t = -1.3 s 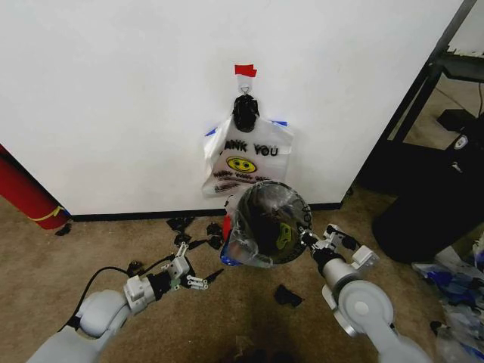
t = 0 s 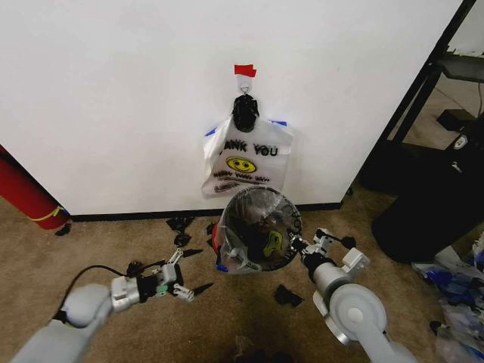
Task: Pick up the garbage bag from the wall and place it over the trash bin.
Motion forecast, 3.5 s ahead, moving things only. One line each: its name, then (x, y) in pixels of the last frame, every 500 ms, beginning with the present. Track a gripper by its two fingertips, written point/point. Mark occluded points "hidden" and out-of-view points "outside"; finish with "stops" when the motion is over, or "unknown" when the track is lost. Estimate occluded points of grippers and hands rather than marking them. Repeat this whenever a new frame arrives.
black round trash bin: (261, 230) (263, 249) (267, 257) stops
translucent plastic bag with smiley print: (258, 231) (262, 249) (266, 258) stops
robot's left gripper: (201, 252)/(210, 283) (107, 176)/(138, 187) (99, 170)/(134, 176) (103, 170)/(139, 177) (106, 172)/(141, 178) (105, 173)/(140, 180) (103, 165)/(142, 169) (135, 178)/(174, 180)
robot's right gripper: (288, 231)/(288, 231) (292, 254)/(292, 254) (294, 251)/(293, 251) (294, 250)/(293, 250) (299, 252)/(289, 248) (310, 251)/(287, 243) (354, 186)/(318, 190) (413, 172)/(365, 175)

